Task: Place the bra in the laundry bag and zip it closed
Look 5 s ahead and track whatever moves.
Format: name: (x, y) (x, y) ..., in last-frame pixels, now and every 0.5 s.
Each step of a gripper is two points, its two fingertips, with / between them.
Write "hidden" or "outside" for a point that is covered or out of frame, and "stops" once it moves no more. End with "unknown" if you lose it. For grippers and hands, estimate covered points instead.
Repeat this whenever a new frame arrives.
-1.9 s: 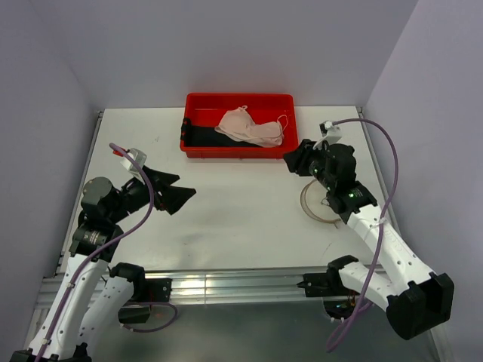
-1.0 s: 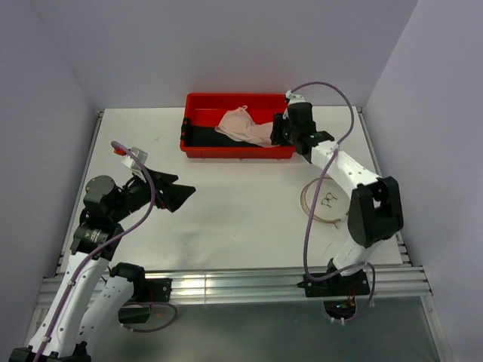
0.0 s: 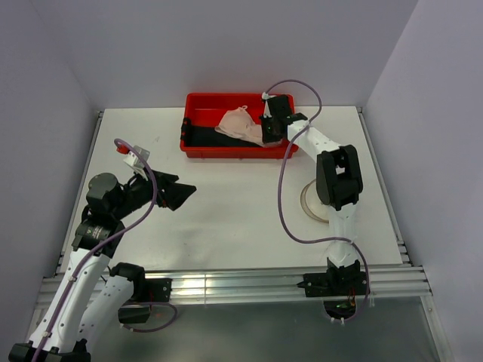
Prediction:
pink bra: (248, 130) (245, 122) (226, 175) (211, 218) (205, 237) (216, 215) (225, 191) stops
robot's left gripper: (177, 177)/(195, 186) (175, 176)/(193, 184) (158, 173)/(180, 174) (169, 183)/(185, 179) (179, 198)/(192, 193) (182, 201)/(194, 197) (188, 202)/(200, 198) (202, 204)/(213, 202) (222, 208)/(234, 211) (220, 203)/(232, 206) (216, 202)/(229, 205)
robot's right gripper: (263, 141)/(264, 141) (256, 119)/(256, 119) (213, 165)/(213, 165) (229, 222)/(238, 215) (231, 221)/(242, 216) (233, 202)/(233, 202) (217, 168)/(232, 164) (275, 180)/(276, 180) (301, 184)/(307, 187) (292, 190)/(301, 193) (286, 185)/(293, 186)

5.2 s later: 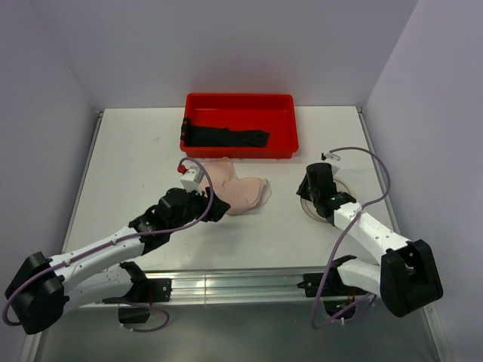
round white mesh laundry bag: (327, 200) (326, 200) (316, 201) (285, 203) (269, 206) (269, 212) (260, 210) (220, 208) (202, 217) (196, 220) (202, 221)
robot's left gripper: (216, 202)/(229, 205) (217, 202)/(230, 205) (217, 203)/(230, 206) (215, 204)/(228, 207) (225, 224)/(242, 227) (243, 230)/(255, 230) (245, 214)/(245, 214) (195, 199)/(195, 199) (161, 218)/(167, 215) (155, 216)/(173, 207) (162, 215)/(178, 208)
robot's right gripper: (300, 187)/(306, 189) (305, 196)/(311, 199) (305, 201)/(305, 201) (265, 199)/(265, 199) (267, 198)/(267, 198) (272, 207)/(272, 207) (274, 196)/(274, 196) (219, 189)/(219, 189) (203, 196)/(203, 196) (214, 203)/(214, 203) (233, 206)/(233, 206)

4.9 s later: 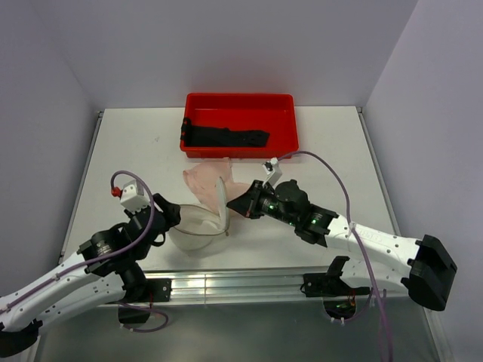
pink bra: (219, 189) (219, 189) (219, 189) (220, 189) (220, 188) (224, 177) (232, 152) (242, 153) (243, 161) (239, 167) (239, 164)
round white mesh laundry bag: (199, 221) (211, 222) (218, 223) (222, 225) stops
robot's left gripper: (161, 212)/(178, 205) (168, 220)/(185, 214) (172, 219)/(186, 214) (171, 219)/(185, 215) (180, 215)/(180, 215) (186, 199)/(186, 199) (179, 199)/(193, 196) (187, 176)/(207, 172) (218, 157)/(236, 154) (229, 147)/(235, 146) (231, 147)/(231, 147)
robot's right gripper: (228, 203)/(228, 203) (245, 212)/(246, 212) (257, 205)/(273, 208) (215, 175)/(237, 169) (211, 182)/(222, 178) (231, 174)/(231, 174) (237, 148)/(237, 148) (256, 148)/(256, 148) (254, 162)/(254, 162) (247, 168)/(247, 168) (235, 176)/(250, 167)

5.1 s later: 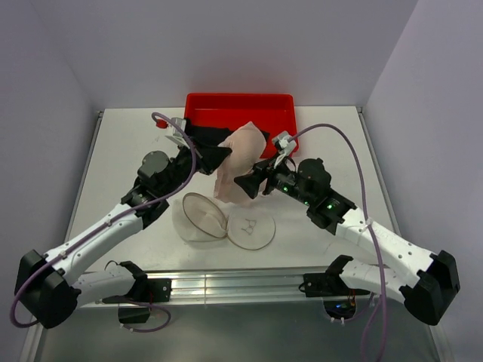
pink bra: (239, 164) (241, 169) (215, 183) (223, 196) (225, 194) (233, 191) (235, 190) (235, 193) (236, 190) (227, 188) (229, 202)
robot's left gripper: (230, 149)/(230, 149) (221, 161)/(221, 161) (222, 164)/(222, 164) (228, 173)/(228, 173) (228, 174)/(228, 174) (201, 163)/(217, 180) (206, 178)/(222, 195) (221, 190)/(221, 190) (227, 181)/(227, 181) (220, 169)/(220, 169) (219, 183)/(219, 183)
robot's right gripper: (235, 178)/(251, 166) (242, 176)/(254, 152) (240, 177)/(251, 153) (235, 173)/(242, 146) (236, 175)/(236, 172) (241, 171)/(241, 171) (249, 167)/(249, 167) (249, 167)/(249, 167) (237, 168)/(237, 168) (226, 209)/(235, 183) (231, 186)/(241, 163)

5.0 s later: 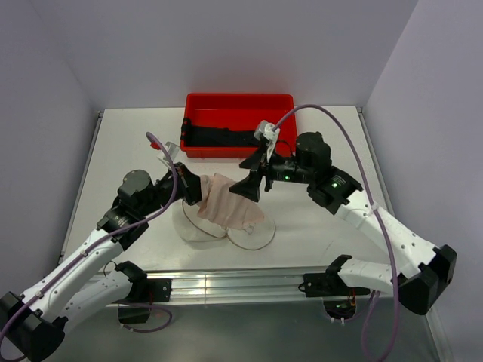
pink bra: (229, 203) (229, 203) (231, 193) (230, 199) (228, 206) (218, 217) (218, 217) (219, 208) (217, 221) (221, 216) (222, 220)
round white mesh laundry bag: (224, 222) (224, 222) (224, 222) (224, 222) (224, 222) (225, 221) (224, 220) (225, 222) (218, 224) (226, 222) (233, 231)
robot's left gripper: (219, 183)/(219, 183) (222, 183)/(222, 183) (194, 177)/(210, 178) (176, 200)/(190, 197) (187, 202)/(187, 202) (189, 198)/(189, 198) (199, 196)/(199, 196) (204, 197)/(204, 197) (207, 196)/(207, 196) (212, 198)/(212, 198) (216, 208)/(216, 208)
robot's right gripper: (230, 188)/(239, 166) (229, 202)/(230, 194) (233, 186)/(233, 186) (240, 184)/(240, 184) (227, 200)/(227, 200) (217, 214)/(217, 214) (213, 213)/(213, 213) (218, 196)/(218, 196) (204, 214)/(204, 214) (215, 210)/(215, 210) (216, 217)/(216, 217)

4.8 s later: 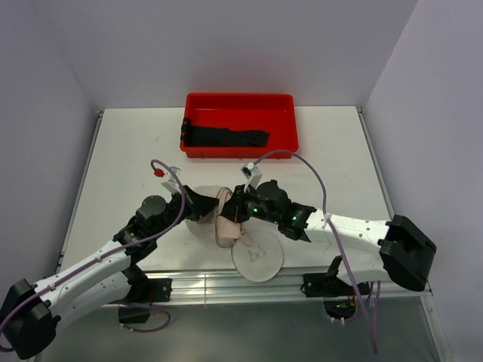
pink bra: (226, 216) (218, 222) (215, 217) (215, 215) (215, 214) (215, 213) (223, 206) (227, 205) (224, 209) (225, 206) (216, 207)
round white mesh laundry bag: (235, 234) (229, 227) (225, 217) (225, 212) (226, 212) (226, 212) (232, 204) (236, 199) (238, 198) (241, 192) (236, 199)
robot's left gripper: (219, 200)/(219, 200) (214, 207)/(214, 207) (211, 210)/(211, 210) (205, 207)/(205, 207) (204, 206)/(204, 206) (205, 207)/(205, 206) (204, 203)/(204, 203) (205, 206)/(206, 206) (204, 207)/(204, 207) (207, 210)/(207, 210) (199, 204)/(199, 203)
robot's right gripper: (217, 210)/(218, 210) (213, 212)/(213, 212) (209, 206)/(209, 206) (207, 204)/(227, 205) (259, 217)/(266, 217) (270, 232)/(283, 233) (278, 219)/(278, 219) (270, 171)/(270, 171) (270, 177)/(270, 177) (275, 168)/(275, 168) (277, 189)/(277, 189)

